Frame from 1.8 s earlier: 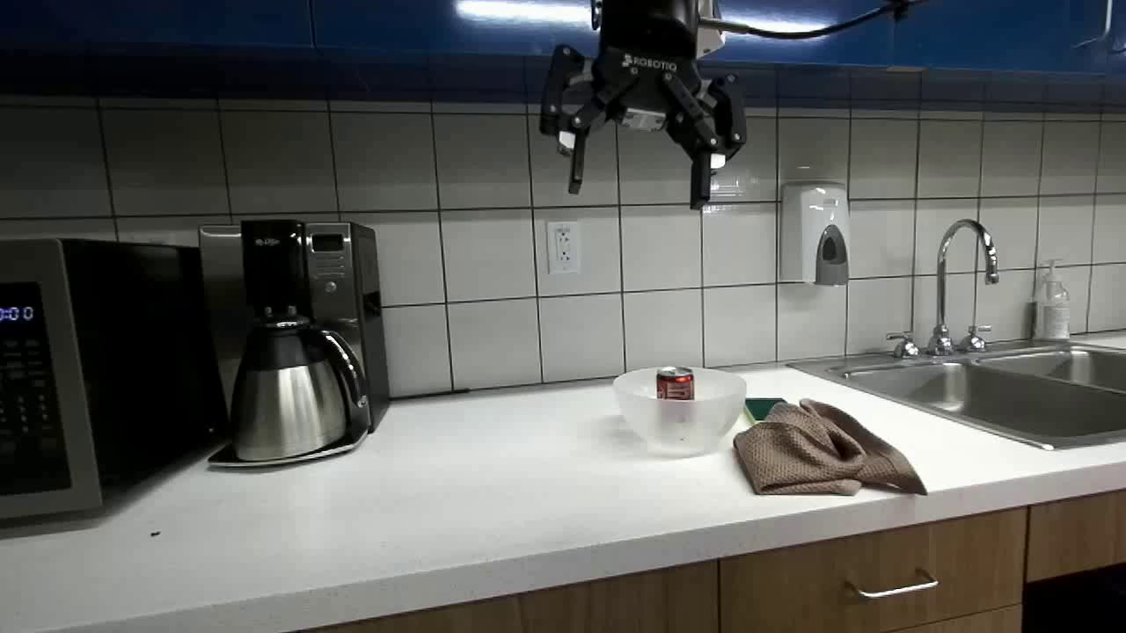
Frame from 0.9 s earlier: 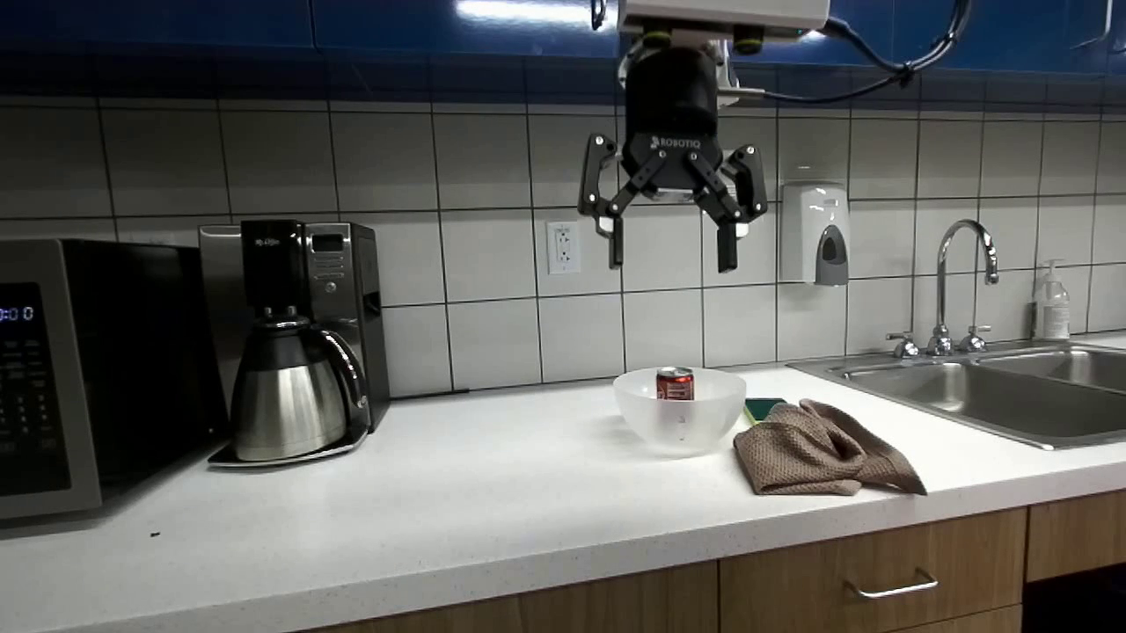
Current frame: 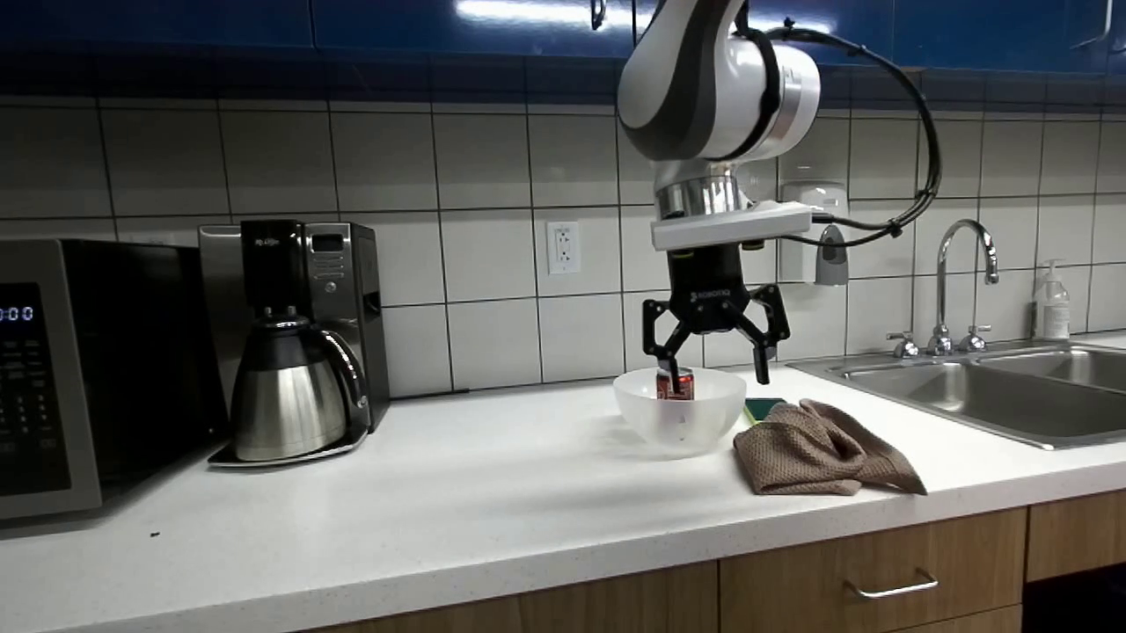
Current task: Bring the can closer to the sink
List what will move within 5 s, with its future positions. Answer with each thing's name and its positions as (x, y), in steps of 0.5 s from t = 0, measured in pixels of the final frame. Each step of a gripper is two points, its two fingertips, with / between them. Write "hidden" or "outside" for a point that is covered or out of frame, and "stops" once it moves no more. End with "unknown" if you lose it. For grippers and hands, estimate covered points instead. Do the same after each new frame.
gripper: (759, 382)/(680, 392) (739, 371)/(670, 378) (731, 362)/(668, 368) (729, 369)/(669, 374) (723, 367)/(665, 372) (709, 366)/(651, 371) (695, 384)/(639, 388) (697, 398)/(640, 403) stops

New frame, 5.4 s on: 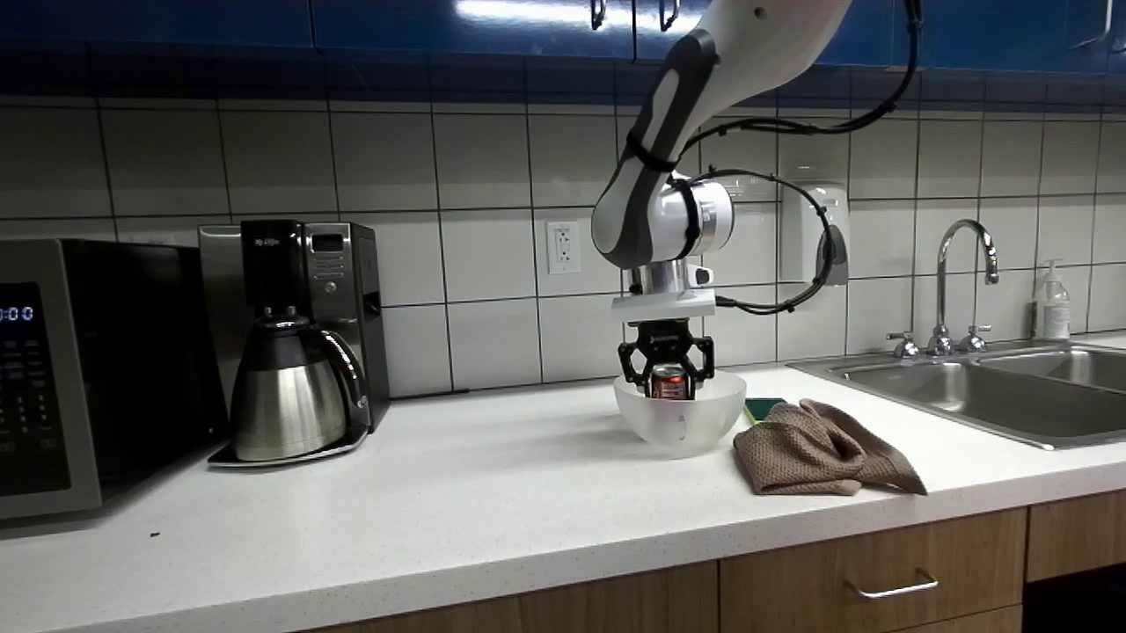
red soda can: (670, 403) (666, 396) (659, 379) (656, 351) (666, 320) (700, 305) (755, 309) (823, 317) (867, 342) (892, 377) (888, 385)
gripper: (692, 405)/(652, 408) (689, 404)/(650, 406) (682, 383)/(644, 383) (675, 356)/(637, 356) (685, 324)/(647, 326) (721, 305)/(683, 312) (777, 310)/(739, 318) (847, 317)/(806, 325) (905, 337)/(862, 343) (920, 382)/(876, 382) (904, 391)/(863, 387)

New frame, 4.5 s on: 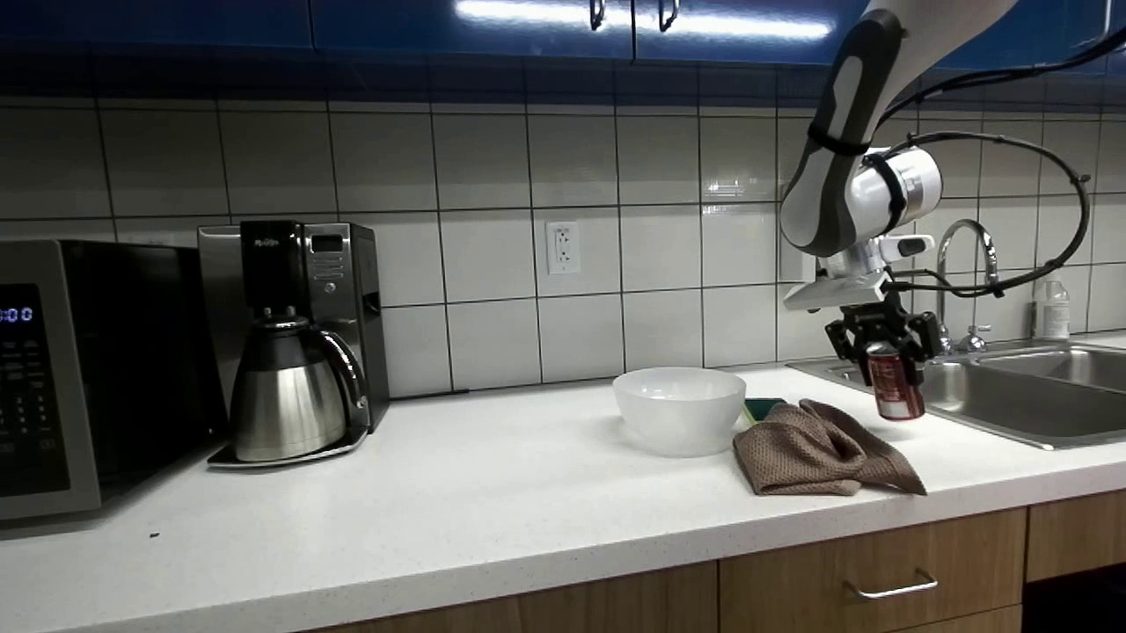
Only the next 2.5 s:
gripper: (919, 384)/(875, 384) (904, 391)/(863, 387) (914, 399)/(872, 394) (919, 403)/(872, 397) (894, 385)/(837, 379) (822, 363)/(767, 359)

